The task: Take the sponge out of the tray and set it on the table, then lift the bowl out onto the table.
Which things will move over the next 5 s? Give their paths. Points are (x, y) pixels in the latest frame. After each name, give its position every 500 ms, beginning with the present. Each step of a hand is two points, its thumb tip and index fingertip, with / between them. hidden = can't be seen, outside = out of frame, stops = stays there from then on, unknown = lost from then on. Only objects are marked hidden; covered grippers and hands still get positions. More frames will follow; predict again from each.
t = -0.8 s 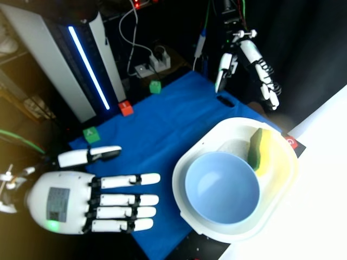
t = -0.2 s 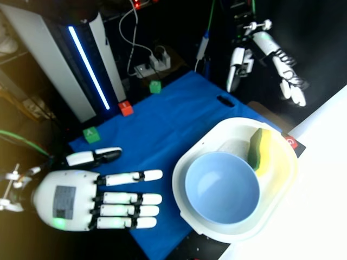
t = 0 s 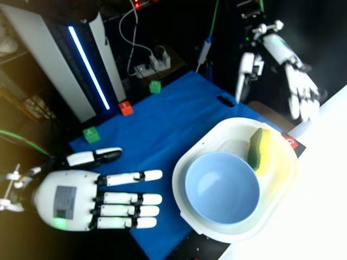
yellow and green sponge: (260, 151) (260, 151) (256, 148) (233, 127) (209, 106) (198, 98) (195, 100) (192, 102) stops
left robot hand: (121, 151)/(162, 174) (123, 151)/(162, 175) (125, 151)/(163, 174) (126, 150)/(164, 173) (127, 150)/(164, 172) (127, 150)/(164, 171) (127, 151)/(164, 171) (127, 152)/(164, 170) (136, 139)/(181, 150) (154, 139)/(203, 150) (178, 149)/(229, 164)
right robot hand: (237, 102)/(295, 118) (239, 126)/(272, 148) (250, 129)/(262, 142) (231, 108)/(239, 118) (211, 86)/(216, 94) (199, 78)/(206, 89) (192, 80)/(206, 96) (184, 81)/(206, 104) (190, 77)/(231, 96) (190, 77)/(236, 94) (186, 80)/(229, 96)

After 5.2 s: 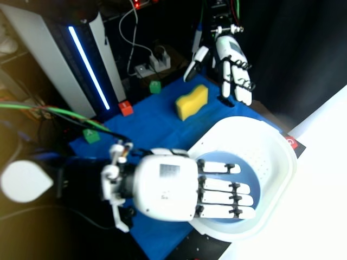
light blue bowl: (223, 187) (228, 192) (220, 202) (217, 204) (214, 193) (210, 170) (166, 132) (153, 144) (146, 137) (147, 130) (148, 129)
white perforated tray: (235, 178) (235, 178) (234, 184) (231, 188) stops
left robot hand: (187, 153)/(240, 170) (193, 158)/(230, 173) (197, 163)/(220, 178) (198, 160)/(224, 175) (196, 145)/(225, 161) (188, 125)/(215, 138) (147, 96)/(170, 104) (140, 115)/(158, 122) (131, 108)/(149, 119) (122, 99)/(153, 108) (105, 86)/(152, 94)
right robot hand: (185, 81)/(226, 97) (184, 77)/(227, 92) (183, 76)/(226, 89) (184, 78)/(226, 91) (184, 78)/(226, 91) (183, 77)/(226, 89) (188, 71)/(232, 81) (194, 70)/(241, 74) (193, 69)/(241, 74) (194, 69)/(241, 73) (193, 69)/(240, 71)

